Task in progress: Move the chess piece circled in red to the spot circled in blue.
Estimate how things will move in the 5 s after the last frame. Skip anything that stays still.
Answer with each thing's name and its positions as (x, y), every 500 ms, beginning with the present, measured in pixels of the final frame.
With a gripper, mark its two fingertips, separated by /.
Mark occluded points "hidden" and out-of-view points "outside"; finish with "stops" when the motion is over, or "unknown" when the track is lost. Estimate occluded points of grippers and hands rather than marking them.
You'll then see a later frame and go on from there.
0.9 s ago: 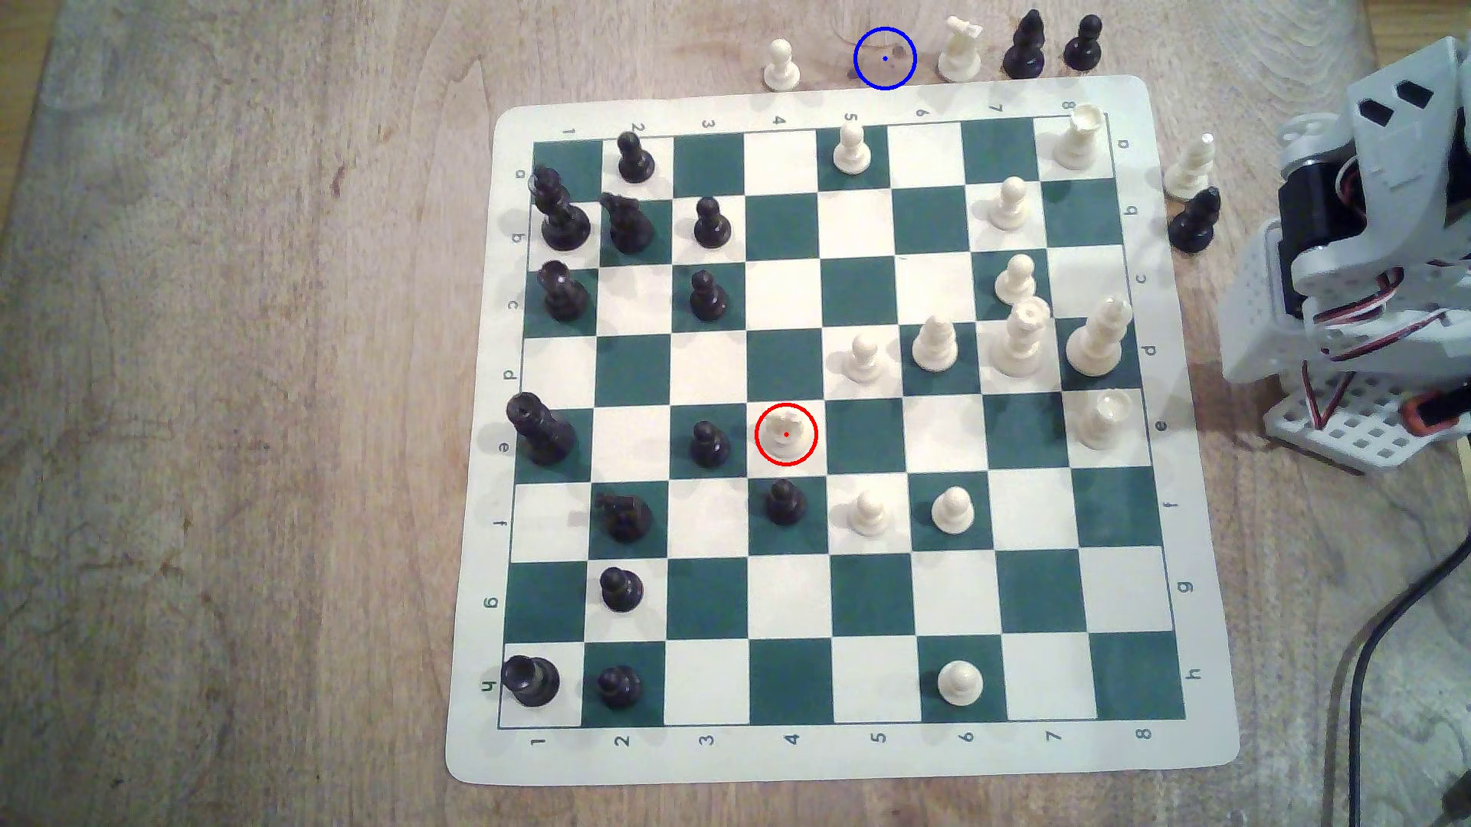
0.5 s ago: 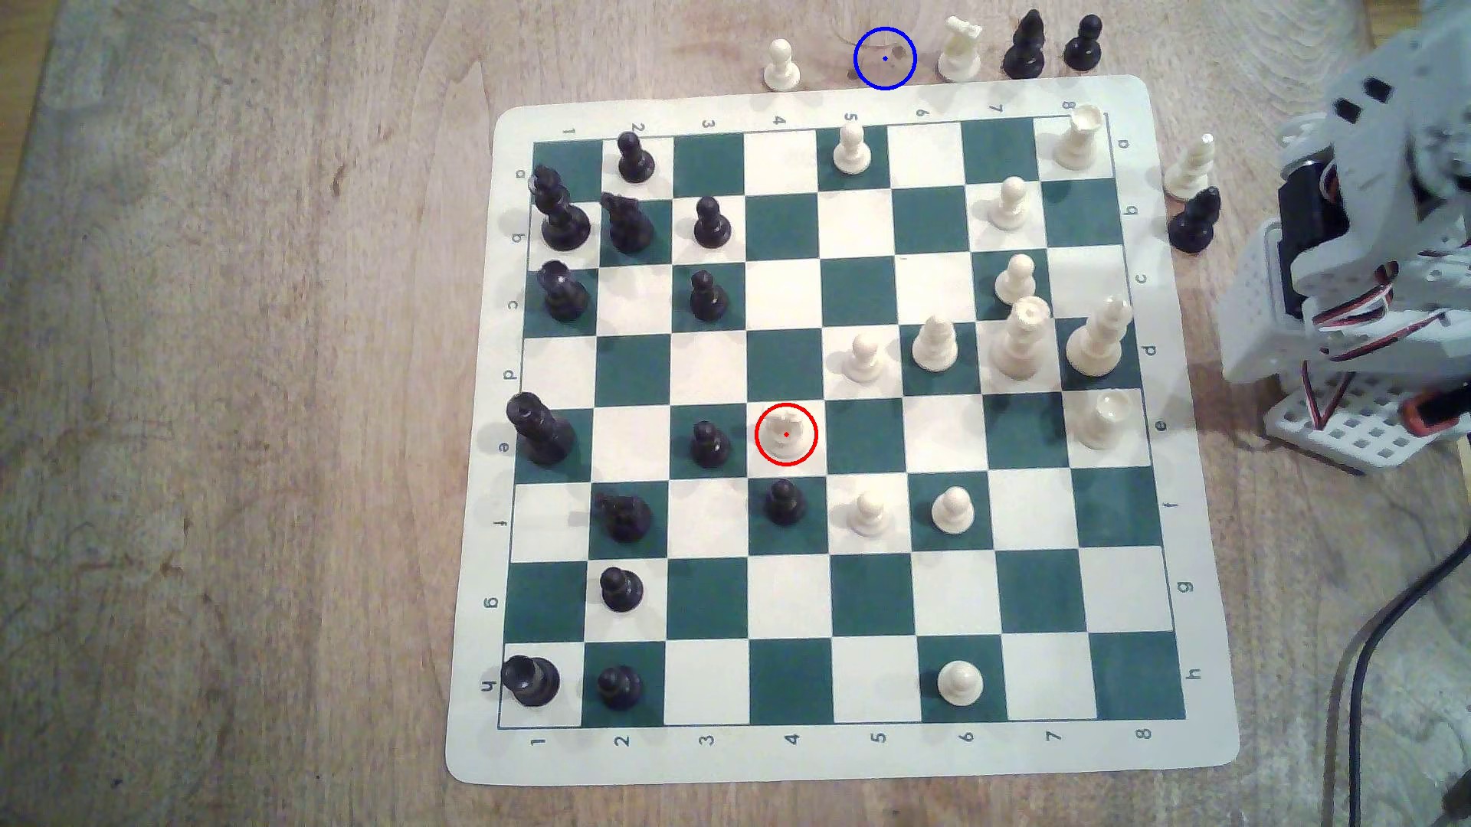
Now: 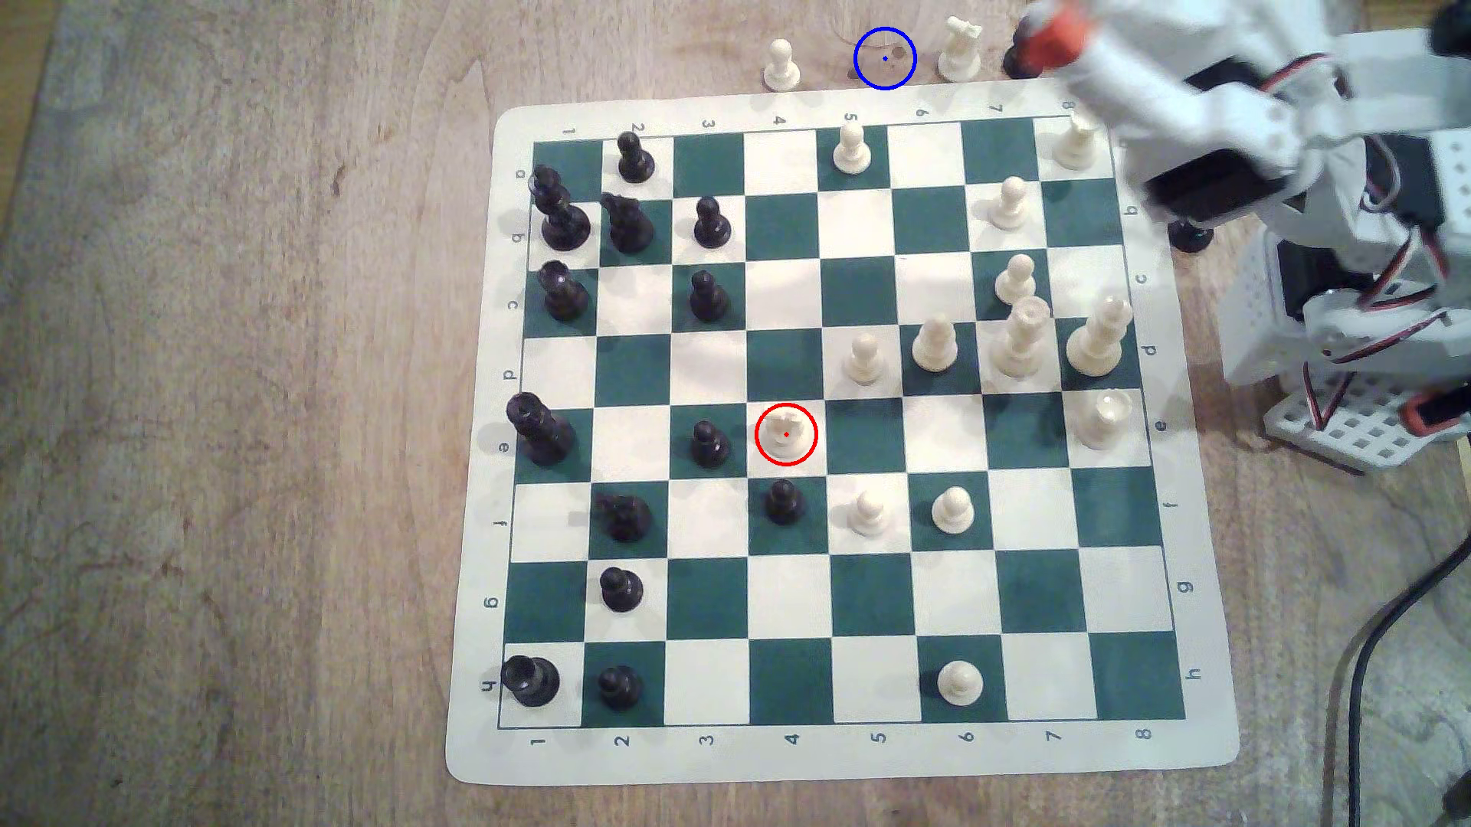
white chess knight: (786, 432) (786, 432) (786, 432) (786, 432) (786, 432) (786, 432) (786, 432) (786, 432) (789, 341) (829, 227) (887, 121)
gripper: (1011, 37)/(1011, 32) (874, 239)/(874, 234) (834, 360)/(834, 360) (819, 422)/(817, 397) (808, 431)/(806, 392) (796, 441)/(791, 403) (775, 441)/(772, 407) (774, 455)/(773, 447) (756, 432)/(756, 426) (804, 242)/(805, 236) (860, 102)/(863, 97)

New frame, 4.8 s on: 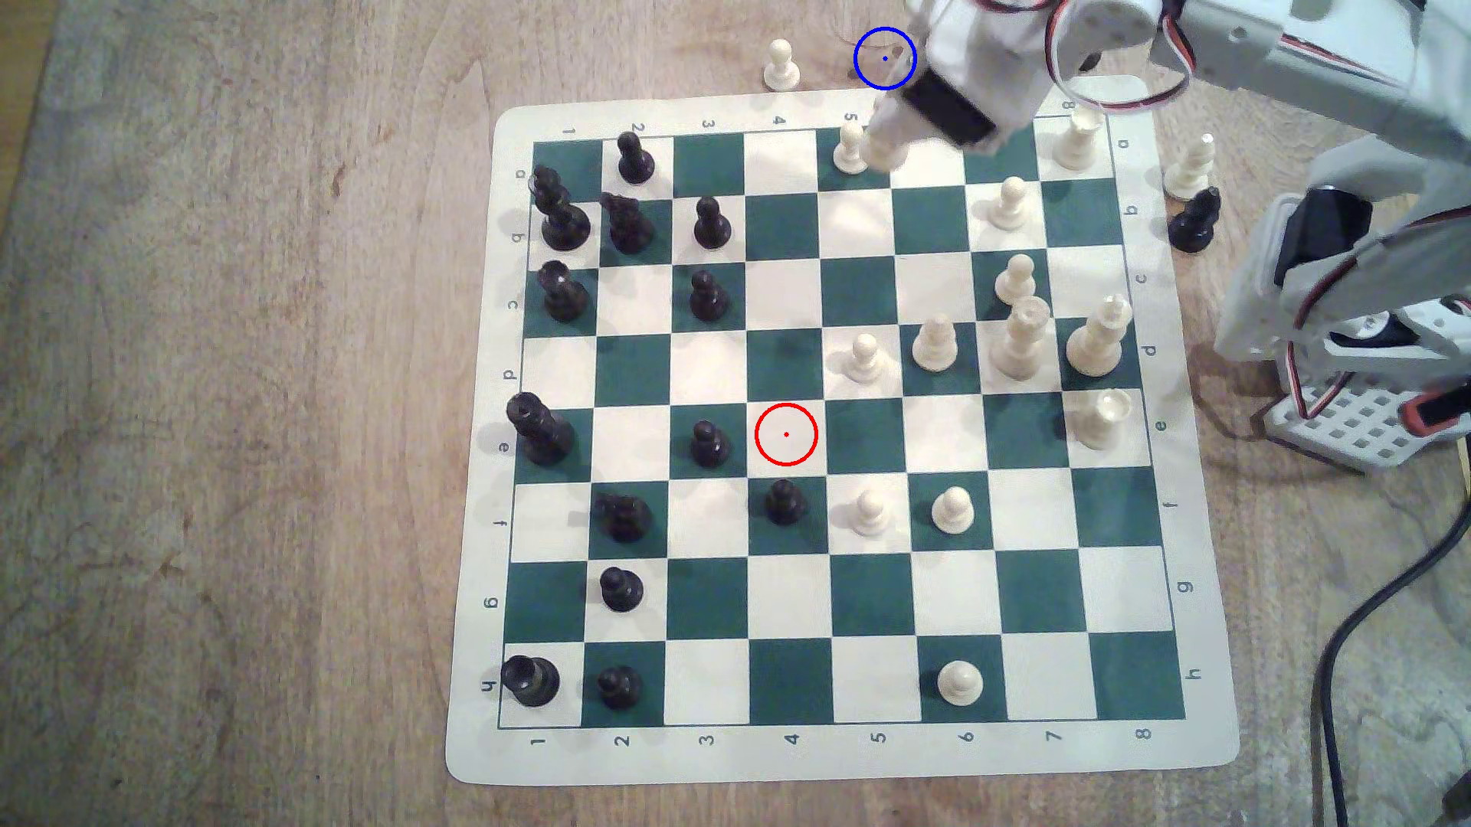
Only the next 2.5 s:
white chess knight: (887, 138) (887, 95) (887, 53) stops
gripper: (866, 148)/(868, 142) (851, 87)/(853, 82) (874, 53)/(877, 48) (862, 56)/(865, 52) (856, 54)/(859, 49) (858, 46)/(865, 35)

